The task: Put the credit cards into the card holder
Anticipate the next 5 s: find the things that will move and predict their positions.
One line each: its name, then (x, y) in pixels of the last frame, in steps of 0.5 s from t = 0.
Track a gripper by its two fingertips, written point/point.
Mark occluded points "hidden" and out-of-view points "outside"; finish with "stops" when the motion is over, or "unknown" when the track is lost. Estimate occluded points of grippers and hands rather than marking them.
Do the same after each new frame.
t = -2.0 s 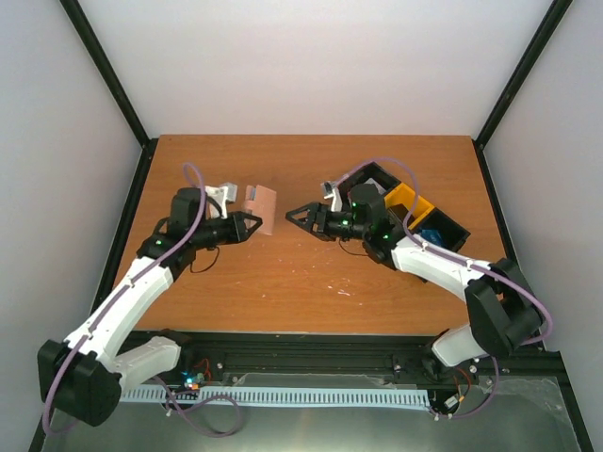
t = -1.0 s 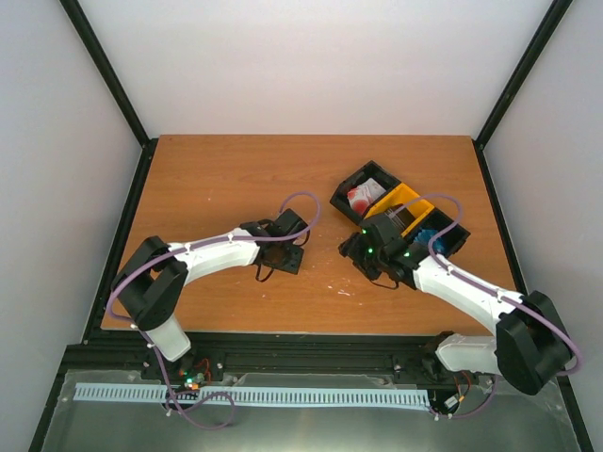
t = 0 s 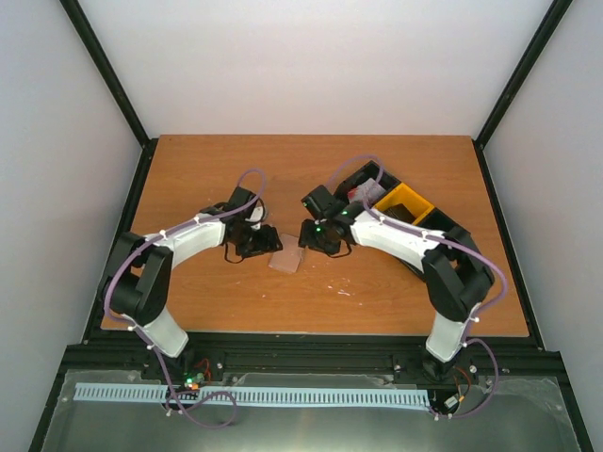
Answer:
robot's left gripper: (264, 251)/(282, 247) (268, 259)/(282, 255) (272, 262)/(280, 260) (277, 267)/(284, 264) stops
robot's right gripper: (300, 242)/(316, 246) (299, 248)/(309, 249) (302, 254)/(303, 254) (301, 255)/(301, 255) (297, 256)/(298, 256) (297, 254)/(297, 254) (297, 252)/(297, 252) (298, 254)/(298, 254) (296, 255)/(297, 255) (290, 255)/(297, 255) (289, 254)/(297, 254)

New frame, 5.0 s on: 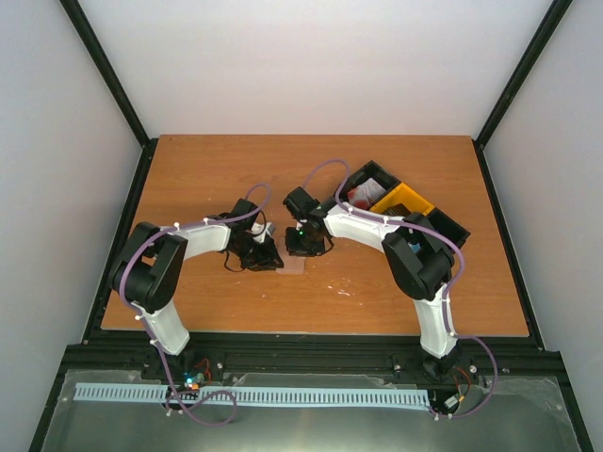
robot's left gripper: (278, 267)/(283, 266) (278, 267)/(283, 266) (273, 262)/(283, 259) (273, 260)/(282, 257) (273, 260)/(282, 258) (274, 261)/(282, 259) (275, 261)/(282, 259) (276, 261)/(282, 259) (276, 260)/(281, 259) (274, 258)/(283, 256) (274, 255)/(281, 253)

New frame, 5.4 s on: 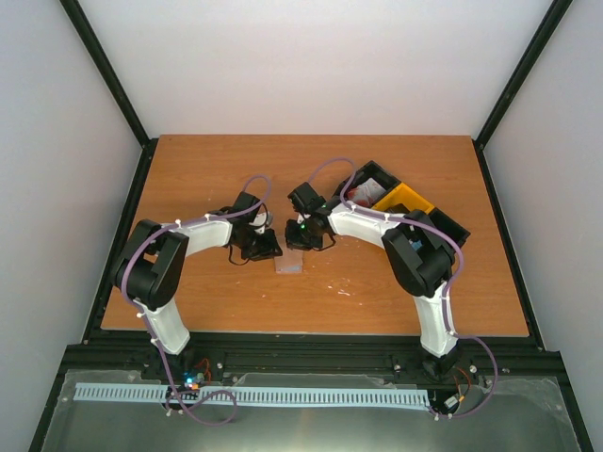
robot's right gripper: (288, 246)/(291, 247) (287, 246)/(289, 247) (285, 246)/(289, 247) (292, 242)/(295, 242) (293, 252)/(297, 253) (290, 251)/(293, 252) (289, 243)/(302, 244) (296, 251)/(305, 250) (303, 248)/(303, 248) (297, 247)/(297, 247) (294, 249)/(294, 249)

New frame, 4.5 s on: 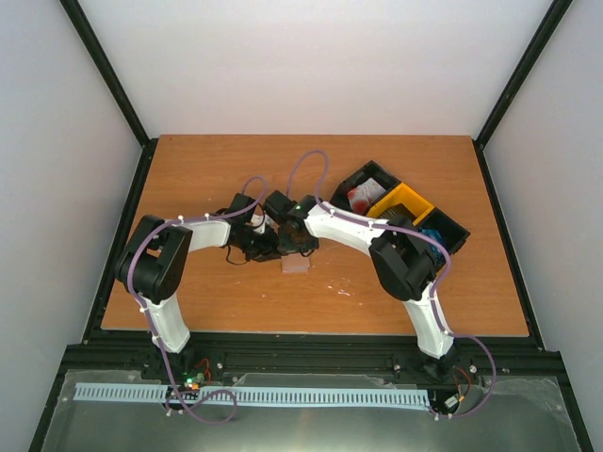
robot's right gripper: (297, 248)/(297, 248) (294, 250)/(294, 250) (294, 251)/(294, 251) (294, 243)/(299, 243) (305, 254)/(308, 254) (298, 247)/(301, 247) (301, 248)/(305, 250) (297, 249)/(302, 250) stops

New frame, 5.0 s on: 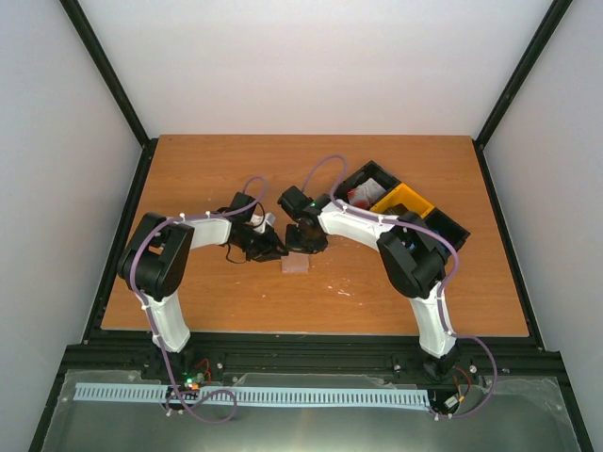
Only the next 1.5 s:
robot's left gripper: (283, 257)/(288, 254) (272, 247)/(286, 241) (227, 210)/(256, 204) (176, 206)/(208, 200)
robot's right gripper: (298, 252)/(299, 252) (308, 229)/(318, 230) (382, 218)/(414, 223) (438, 219)/(481, 231)

